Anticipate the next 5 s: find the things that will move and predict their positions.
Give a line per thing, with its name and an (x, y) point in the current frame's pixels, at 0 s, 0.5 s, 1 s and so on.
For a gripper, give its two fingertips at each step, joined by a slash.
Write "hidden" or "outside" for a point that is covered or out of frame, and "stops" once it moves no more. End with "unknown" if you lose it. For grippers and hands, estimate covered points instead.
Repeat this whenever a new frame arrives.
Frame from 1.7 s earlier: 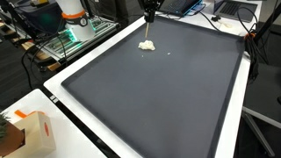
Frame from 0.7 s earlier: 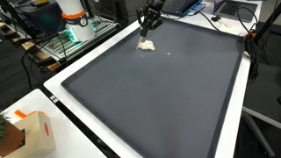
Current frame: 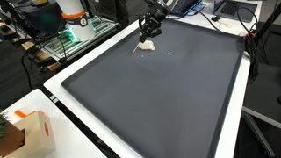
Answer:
thin wooden stick: (137, 46) (136, 48) (136, 50) (135, 51) (134, 50) (133, 49) (135, 47) (139, 44) (144, 37) (150, 34) (155, 32)
gripper: (140, 41)/(142, 42) (139, 44)/(141, 45) (139, 45)/(141, 47) (139, 46)/(141, 47) (138, 46)/(140, 47) (137, 44)/(139, 45) (138, 43)/(140, 44) (143, 39)/(144, 40) (147, 32)/(148, 32) (153, 29)/(154, 28) (156, 28)/(156, 26)

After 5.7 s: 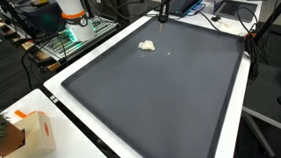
thin wooden stick: (161, 27) (164, 24) (162, 28) (158, 32) (154, 35) (150, 38) hidden hidden hidden hidden (153, 34)
gripper: (162, 23)/(162, 21) (165, 23)/(165, 21) (160, 28)/(160, 26) (158, 31)/(158, 29) (155, 34)/(156, 32) (153, 37)/(154, 35) (154, 38)/(155, 36) (154, 39)/(155, 37) (155, 38)/(156, 36) (156, 35)/(157, 33) (153, 31)/(154, 29)

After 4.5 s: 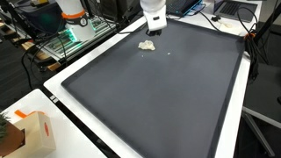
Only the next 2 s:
thin wooden stick: hidden (153, 34) (151, 31) (151, 27) (152, 25)
gripper: (156, 34)/(157, 33) (153, 30)/(154, 29) (151, 26)/(153, 25) (152, 21)/(153, 20) (152, 19)/(153, 18)

